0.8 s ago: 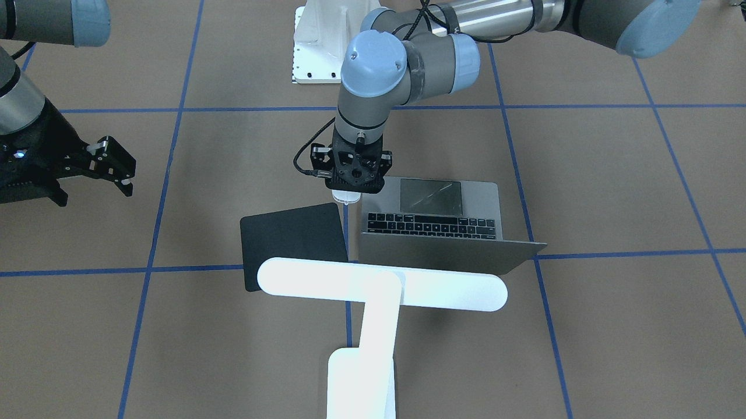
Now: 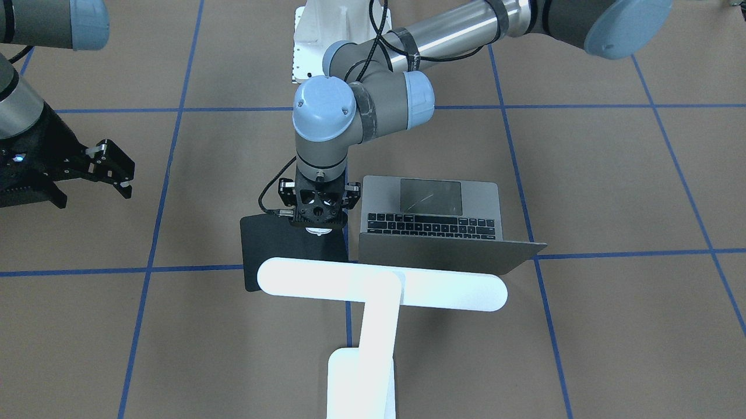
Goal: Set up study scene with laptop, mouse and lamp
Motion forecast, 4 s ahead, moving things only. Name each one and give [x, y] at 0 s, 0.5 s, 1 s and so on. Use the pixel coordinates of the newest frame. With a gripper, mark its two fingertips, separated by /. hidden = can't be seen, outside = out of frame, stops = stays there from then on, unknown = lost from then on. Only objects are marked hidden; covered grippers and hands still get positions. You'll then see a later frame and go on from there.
white computer mouse: [317, 218] [318, 227] [319, 236] [319, 244] stops
robot's left gripper: [335, 212]/[306, 210] [336, 226]/[307, 225] [336, 229]/[307, 229] [339, 231]/[305, 232] [353, 218]/[309, 216] [452, 175]/[407, 165] [597, 172]/[548, 158] outside/[708, 187] outside
robot's right gripper: [128, 194]/[68, 203] [128, 195]/[67, 203] [128, 195]/[67, 204] [127, 196]/[66, 204] [94, 199]/[32, 206] outside outside outside outside

